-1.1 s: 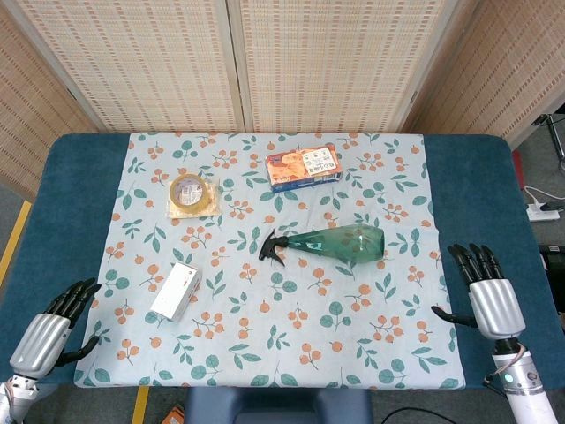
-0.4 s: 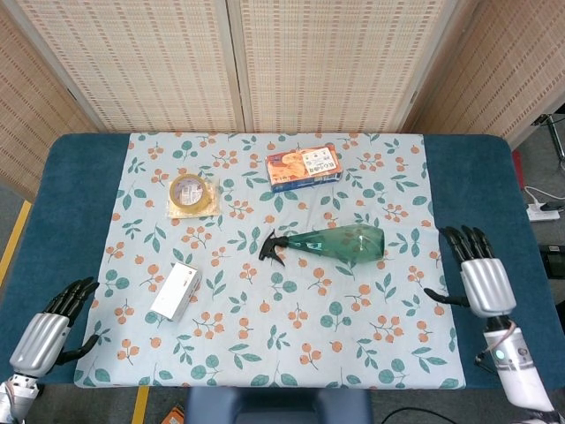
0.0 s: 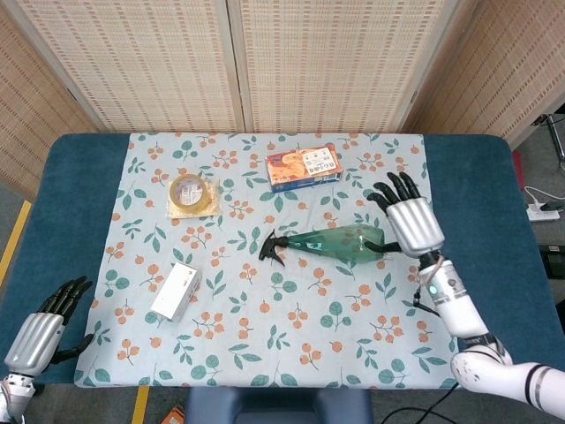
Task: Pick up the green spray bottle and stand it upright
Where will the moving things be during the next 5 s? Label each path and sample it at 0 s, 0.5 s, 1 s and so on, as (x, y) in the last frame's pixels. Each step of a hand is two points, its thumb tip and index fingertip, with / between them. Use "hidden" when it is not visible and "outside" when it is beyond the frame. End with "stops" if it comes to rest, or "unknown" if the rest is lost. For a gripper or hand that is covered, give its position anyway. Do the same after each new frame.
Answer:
green spray bottle: (334, 244) (334, 244) (334, 244) (334, 244) (334, 243) (338, 242) (338, 240) (318, 226) (305, 220) (316, 222) (326, 225)
right robot hand: (365, 244)/(367, 197) (324, 241)/(320, 206) (322, 245)/(319, 213) (312, 246)/(305, 216) (309, 248)/(301, 222) (311, 246)/(305, 222) (310, 243)/(306, 218) (298, 236)/(292, 206) (293, 232)/(299, 193) (299, 229)/(324, 194) (313, 224)/(342, 193)

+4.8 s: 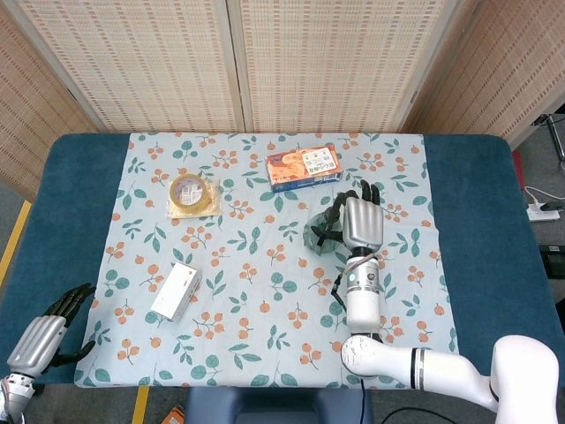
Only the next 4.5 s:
green spray bottle: (327, 225) (326, 224) (324, 220) (323, 220) (322, 219) (321, 219) (318, 217) (313, 215) stops
right robot hand: (312, 228)/(339, 195) (315, 217)/(346, 191) (315, 217)/(346, 191) (313, 216)/(345, 189) (313, 219)/(343, 188) (311, 223)/(342, 187) (307, 223)/(337, 182) (304, 224)/(331, 178) (315, 238)/(337, 185) (372, 267)/(389, 209)

